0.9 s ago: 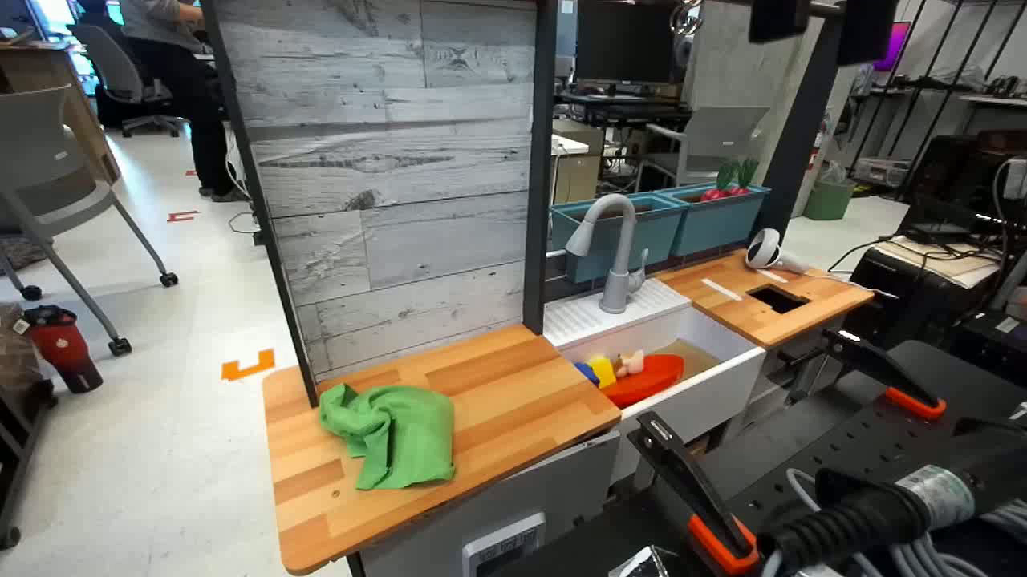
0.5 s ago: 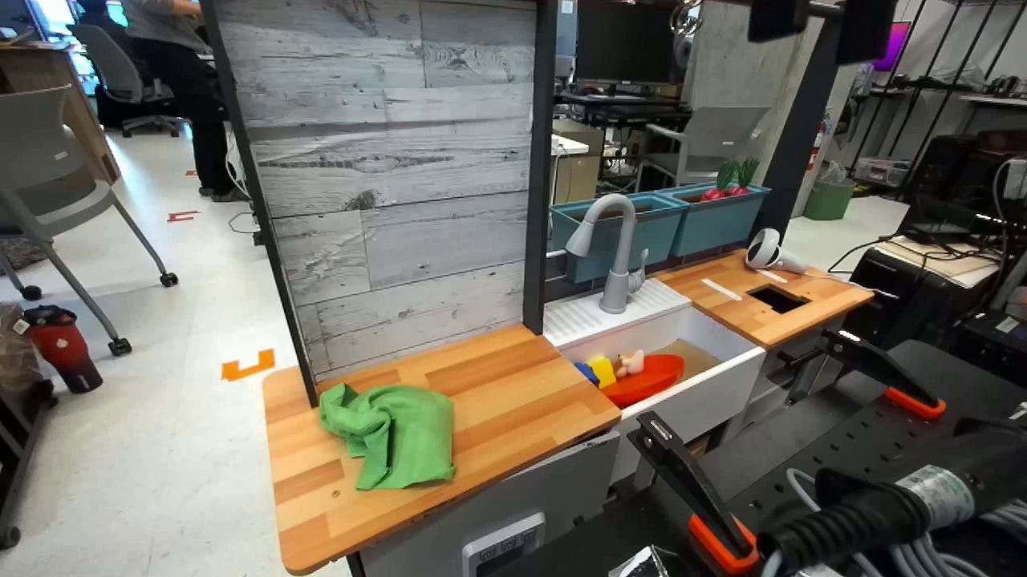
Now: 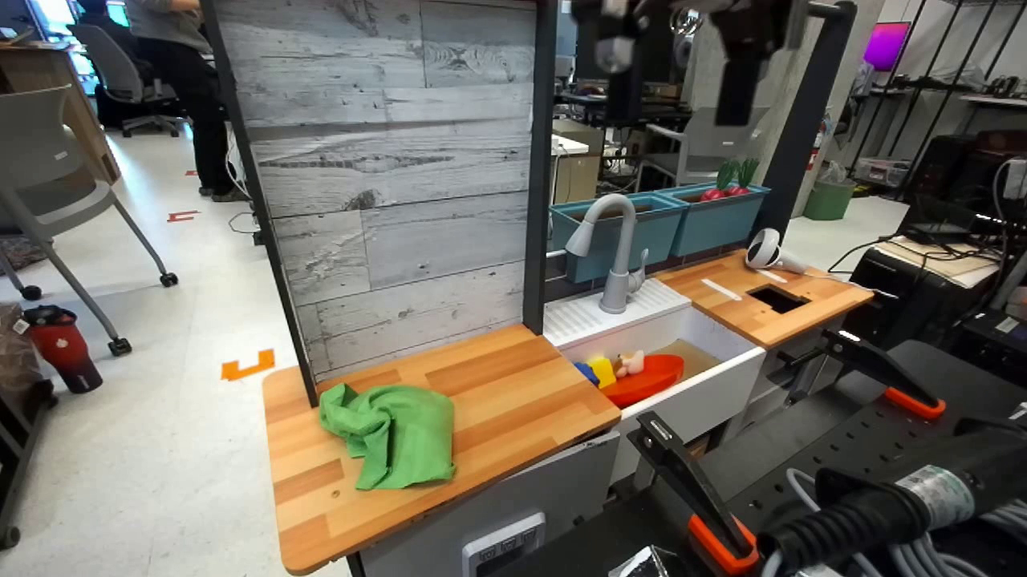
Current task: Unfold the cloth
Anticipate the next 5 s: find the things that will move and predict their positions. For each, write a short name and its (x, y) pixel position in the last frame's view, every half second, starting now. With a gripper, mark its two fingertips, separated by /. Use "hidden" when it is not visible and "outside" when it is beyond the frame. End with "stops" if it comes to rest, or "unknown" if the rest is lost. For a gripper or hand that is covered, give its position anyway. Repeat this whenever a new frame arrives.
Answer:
green cloth: (393, 433) (393, 433) (393, 433) (393, 433) (393, 433) (393, 433) (395, 436) (396, 438) (389, 440) (373, 440) (304, 400)
gripper: (733, 122)/(633, 120) (530, 240)/(435, 253) (434, 321)/(343, 340) (445, 333)/(358, 355) (441, 382)/(361, 412) (414, 396)/(337, 431) (406, 408)/(332, 445) (388, 422)/(340, 447) (362, 443)/(356, 447) (342, 431)/(337, 433) (318, 348)/(312, 350)

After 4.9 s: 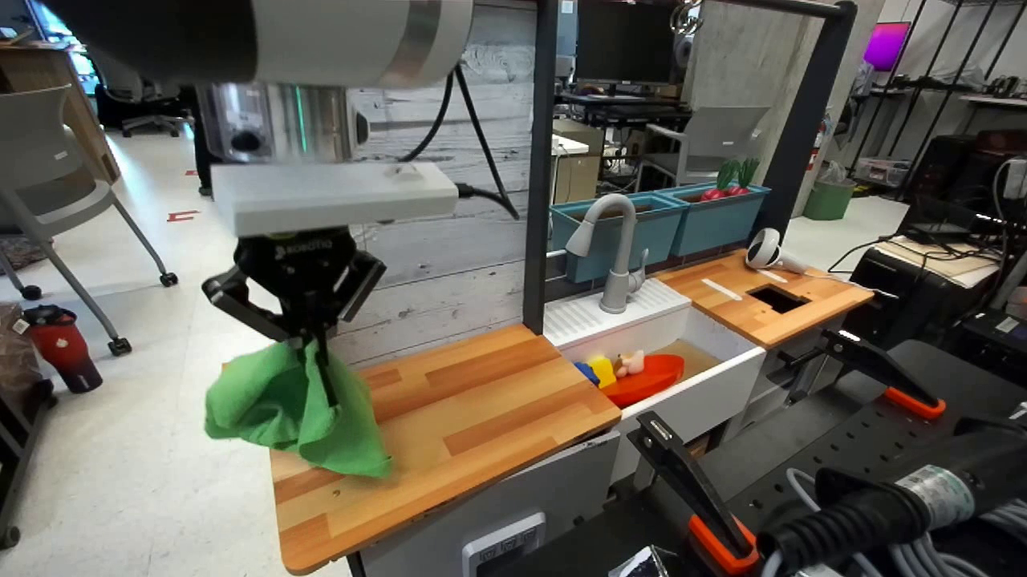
green cloth: (298, 406) (342, 365) (425, 326) (469, 323) (485, 343) (502, 364) (478, 354) (466, 372) (459, 394) (441, 401) (430, 404)
gripper: (319, 361)/(314, 363) (327, 266)/(320, 267) (426, 221)/(420, 221) (523, 221)/(518, 220) (544, 272)/(540, 272) (508, 319)/(504, 319) (457, 286)/(453, 286) (437, 316)/(433, 316) (409, 391)/(405, 392) (364, 422)/(360, 424) (374, 412)/(338, 428)

